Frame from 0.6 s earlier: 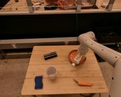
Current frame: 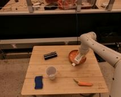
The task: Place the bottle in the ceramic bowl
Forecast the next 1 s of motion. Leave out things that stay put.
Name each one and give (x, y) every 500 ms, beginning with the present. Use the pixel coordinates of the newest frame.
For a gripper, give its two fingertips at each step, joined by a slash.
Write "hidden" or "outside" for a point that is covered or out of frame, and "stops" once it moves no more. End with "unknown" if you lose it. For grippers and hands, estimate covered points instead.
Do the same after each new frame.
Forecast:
robot gripper: (78, 55)/(83, 58) (78, 55)/(83, 58) (76, 53)/(85, 59)

